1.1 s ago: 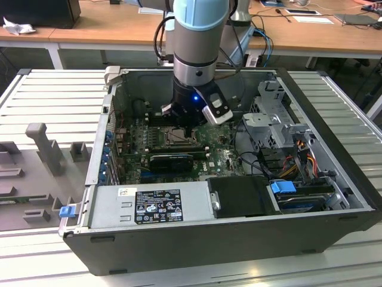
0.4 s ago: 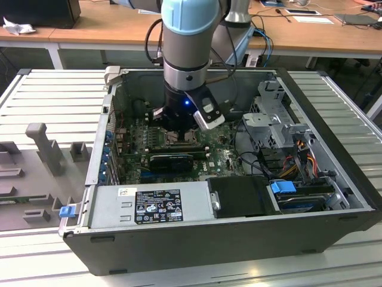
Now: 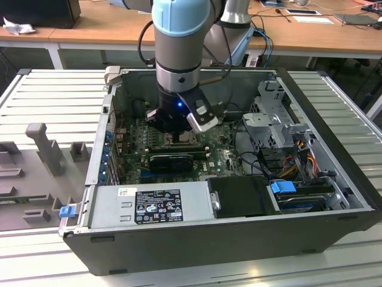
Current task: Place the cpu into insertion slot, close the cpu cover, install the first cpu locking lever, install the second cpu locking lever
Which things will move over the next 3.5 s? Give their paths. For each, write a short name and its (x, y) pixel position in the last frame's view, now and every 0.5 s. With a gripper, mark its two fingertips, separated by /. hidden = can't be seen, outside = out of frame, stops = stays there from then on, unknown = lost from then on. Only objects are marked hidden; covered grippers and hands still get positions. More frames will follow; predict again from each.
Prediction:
gripper: (176, 141)/(175, 141) (170, 141)/(170, 142) (170, 145)/(170, 145) (168, 147)/(168, 147) (166, 148)/(166, 148) stops

